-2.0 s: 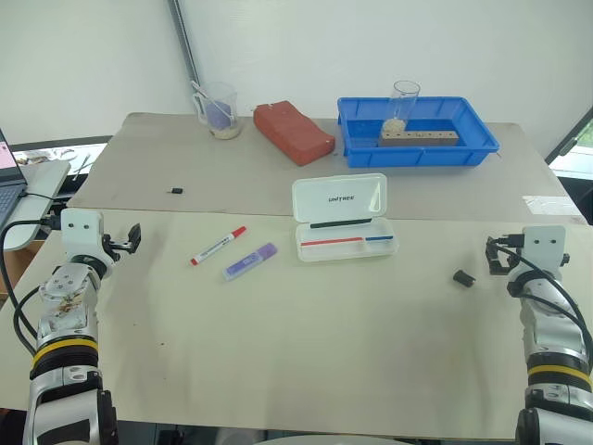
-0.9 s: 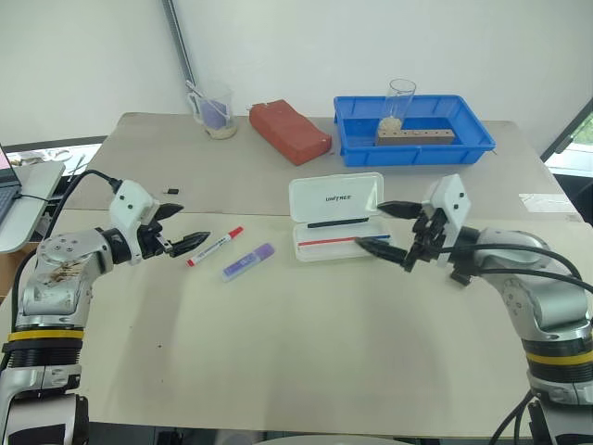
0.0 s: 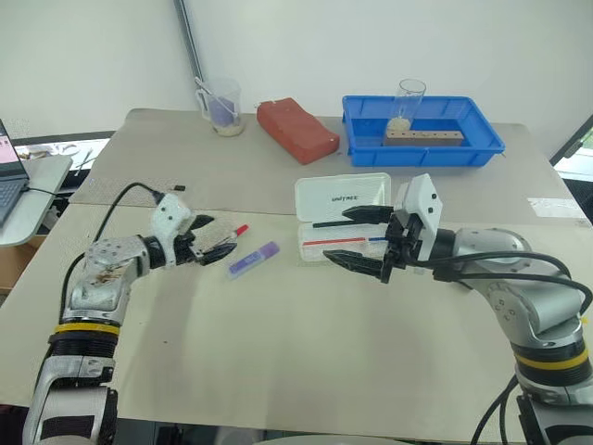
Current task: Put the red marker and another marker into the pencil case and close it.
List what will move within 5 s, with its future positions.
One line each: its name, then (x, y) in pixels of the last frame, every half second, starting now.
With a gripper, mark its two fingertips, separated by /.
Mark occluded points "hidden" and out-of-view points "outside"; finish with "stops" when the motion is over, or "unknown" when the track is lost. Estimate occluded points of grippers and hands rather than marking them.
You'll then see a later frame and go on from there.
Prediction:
translucent white pencil case: (343, 218) (343, 218) (354, 221) (332, 265) stops
white marker with red cap: (219, 246) (219, 246) (219, 246) (219, 246) (219, 246) hidden (225, 242) (225, 233) (260, 236) (335, 269) (331, 272)
left gripper: (237, 244)/(215, 219) (336, 278)/(331, 239) (342, 262)/(340, 257) (315, 308)/(313, 300) (313, 305)/(311, 282) (292, 285)/(286, 243) (231, 261)/(218, 242) (213, 247)/(205, 238) (241, 247)/(236, 237) (314, 273)/(312, 262) (316, 280)/(313, 239)
right gripper: (322, 252)/(342, 213) (371, 273)/(393, 236) (386, 270)/(415, 235) (387, 280)/(414, 246) (383, 286)/(407, 250) (374, 278)/(397, 240) (324, 261)/(343, 215) (335, 273)/(352, 230) (358, 283)/(378, 245) (365, 284)/(386, 247) (366, 286)/(389, 249)

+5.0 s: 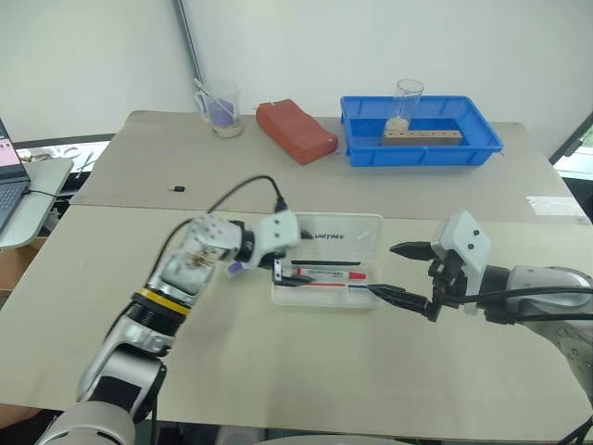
purple highlighter: (250, 261) (250, 261) (252, 257) (260, 252) (314, 289) stops
small black eraser: hidden hidden hidden hidden hidden hidden hidden (466, 280) (420, 281) (369, 291) (364, 296)
left gripper: (316, 280)/(313, 237) (257, 269)/(244, 240) (254, 268)/(245, 253) (254, 263)/(249, 245) (305, 298)/(303, 277) (314, 302)/(317, 272) (330, 300)/(336, 258) (345, 299)/(356, 244) (330, 311)/(341, 256) (311, 326)/(325, 273) (309, 300)/(318, 257)
right gripper: (366, 286)/(389, 249) (337, 283)/(354, 242) (333, 286)/(348, 243) (355, 296)/(373, 257) (369, 296)/(390, 260) (387, 294)/(407, 264) (419, 288)/(432, 269) (451, 282)/(457, 274) (409, 284)/(413, 276) (360, 296)/(363, 281) (357, 291)/(365, 265)

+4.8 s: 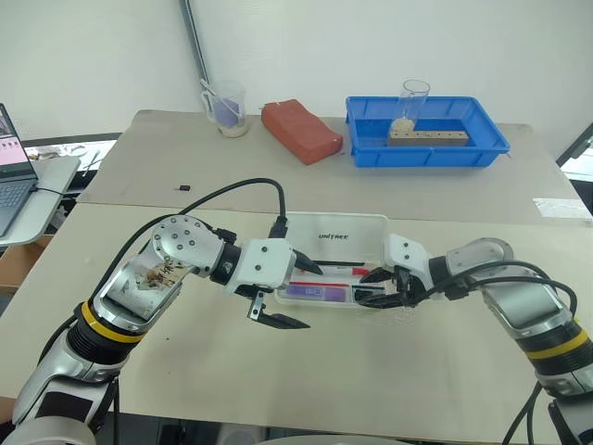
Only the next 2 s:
translucent white pencil case: (331, 261) (331, 261) (331, 261) (330, 280) (329, 284)
left gripper: (310, 327)/(323, 273) (307, 268)/(311, 239) (303, 210)/(299, 204) (310, 271)/(308, 265) (309, 263)/(307, 242)
right gripper: (357, 302)/(359, 281) (358, 279)/(372, 248) (359, 255)/(385, 214) (359, 288)/(378, 245) (366, 287)/(383, 248)

